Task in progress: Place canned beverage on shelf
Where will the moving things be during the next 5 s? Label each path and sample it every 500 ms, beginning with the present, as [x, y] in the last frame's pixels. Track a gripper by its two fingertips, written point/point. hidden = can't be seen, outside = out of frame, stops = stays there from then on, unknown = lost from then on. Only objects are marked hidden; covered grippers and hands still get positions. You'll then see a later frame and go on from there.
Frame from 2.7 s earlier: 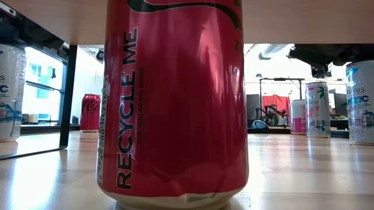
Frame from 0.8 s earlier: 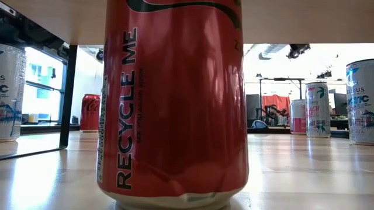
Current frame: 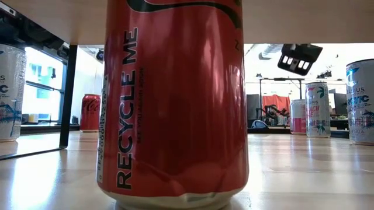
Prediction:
wooden shelf with black metal frame: [213, 21] [213, 21] [213, 21] [213, 21] [213, 20] [213, 20] [213, 20] [213, 20] [209, 17] [203, 23] [195, 27]
black robot gripper: outside [301, 51]/[307, 6] [297, 68]/[305, 12] [298, 51]/[304, 7] [298, 41]/[302, 3] [295, 52]/[299, 2] [300, 44]/[300, 0] [307, 47]/[310, 0] [299, 22]/[302, 0] [277, 33]/[281, 10] [258, 47]/[263, 26]

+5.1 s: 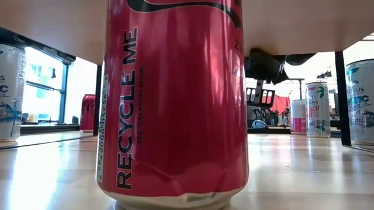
wooden shelf with black metal frame: [193, 28] [191, 30] [189, 32] [191, 37] [191, 38] [191, 36] [190, 38] [191, 35] [193, 32] [195, 32] [198, 31]
black robot gripper: [255, 50]/[259, 29] [246, 54]/[251, 35] [240, 59]/[244, 41] [240, 63]/[246, 45] [238, 64]/[245, 47] [236, 61]/[243, 43] outside outside outside outside outside

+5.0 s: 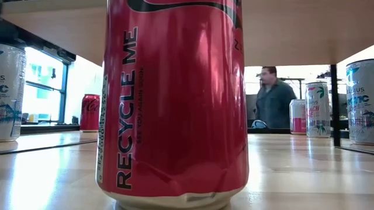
wooden shelf with black metal frame: [198, 31] [203, 31] [204, 32] [203, 31] [201, 31] [200, 30] [200, 30] [199, 32] [196, 40] stops

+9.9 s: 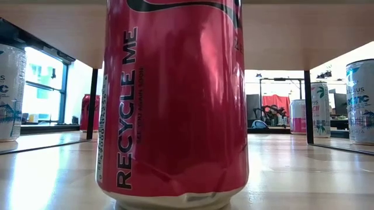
red Coca-Cola can: [174, 100] [174, 100] [174, 100] [175, 100] [190, 100] [212, 99] [214, 99] [221, 97] hidden hidden hidden

